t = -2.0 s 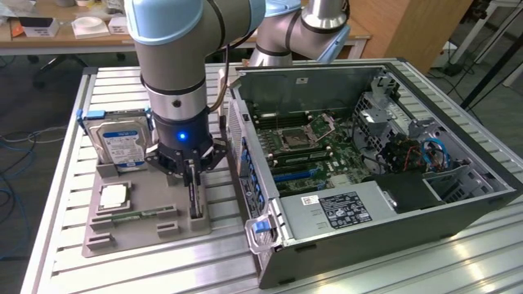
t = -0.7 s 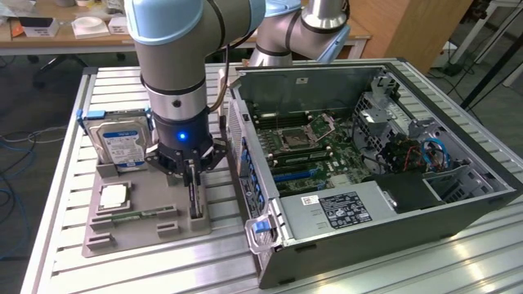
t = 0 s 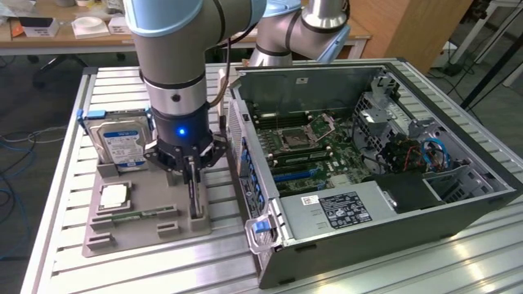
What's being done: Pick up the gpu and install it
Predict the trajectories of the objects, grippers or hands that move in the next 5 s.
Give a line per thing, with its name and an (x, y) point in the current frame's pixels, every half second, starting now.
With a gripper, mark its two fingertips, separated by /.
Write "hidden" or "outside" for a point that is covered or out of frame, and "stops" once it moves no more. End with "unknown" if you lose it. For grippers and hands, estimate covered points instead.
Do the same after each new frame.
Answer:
graphics card: (194, 185) (193, 180) (192, 176) (191, 175) (191, 174) (190, 168) (189, 163) (189, 159) (189, 159) (189, 158) (188, 155)
gripper: (197, 181)/(188, 182) (197, 177)/(188, 178) (196, 172)/(187, 173) (196, 172)/(187, 173) (196, 171)/(187, 172) (196, 165)/(186, 166) (195, 157)/(185, 158) (195, 156)/(185, 157) (195, 156)/(185, 157) (195, 156)/(185, 157) (194, 152)/(184, 153)

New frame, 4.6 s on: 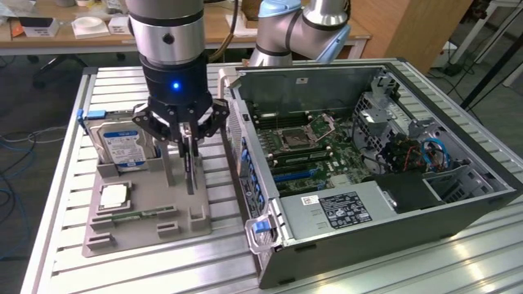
graphics card: (189, 158) (188, 154) (188, 153) (188, 153) (188, 151) (187, 146) (186, 140) (186, 133) (185, 126) (184, 121) (184, 116)
gripper: (195, 155)/(185, 156) (194, 151)/(184, 152) (194, 150)/(184, 151) (194, 150)/(184, 151) (194, 148)/(184, 149) (194, 144)/(183, 145) (193, 139)/(182, 140) (192, 132)/(181, 133) (192, 124)/(180, 125) (191, 116)/(179, 117) (190, 108)/(178, 109)

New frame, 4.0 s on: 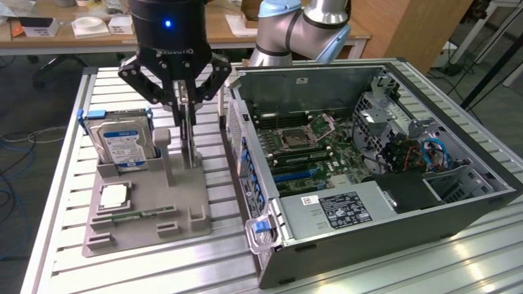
graphics card: (185, 126) (184, 121) (184, 116) (183, 111) (182, 106) (184, 104) (187, 104) (191, 104) (194, 104) stops
gripper: (192, 124)/(180, 125) (191, 116)/(179, 117) (190, 108)/(178, 109) (190, 105)/(178, 105) (190, 105)/(178, 105) (190, 105)/(178, 105) (192, 104)/(180, 105) (197, 104)/(185, 105) (201, 104)/(189, 104) stops

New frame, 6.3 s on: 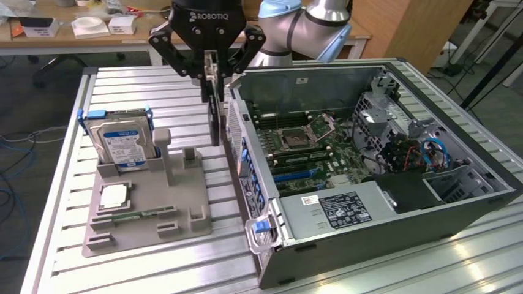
graphics card: (214, 102) (224, 102) (232, 101) (241, 101) (249, 100) (258, 100) (267, 99) (275, 98) (282, 98) (291, 98) (300, 97)
gripper: (219, 102)/(207, 103) (227, 101)/(215, 102) (235, 101)/(224, 101) (244, 100)/(233, 100) (252, 99)/(241, 100) (260, 98)/(249, 99) (268, 98)/(257, 98) (275, 97)/(265, 98) (283, 96)/(273, 97) (291, 95)/(281, 96) (299, 95)/(289, 95)

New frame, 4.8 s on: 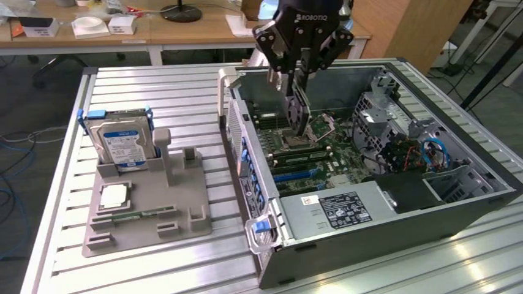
graphics card: (297, 97) (304, 97) (310, 96) (317, 95) (324, 94) (331, 94) (336, 93) (343, 92) (349, 92) (356, 91) (362, 91)
gripper: (296, 95)/(286, 96) (303, 94)/(293, 95) (310, 94)/(300, 94) (317, 93)/(308, 94) (324, 92)/(315, 93) (331, 92)/(322, 93) (338, 91)/(329, 92) (346, 91)/(337, 91) (356, 90)/(347, 90) (365, 89)/(357, 89) (372, 88)/(364, 89)

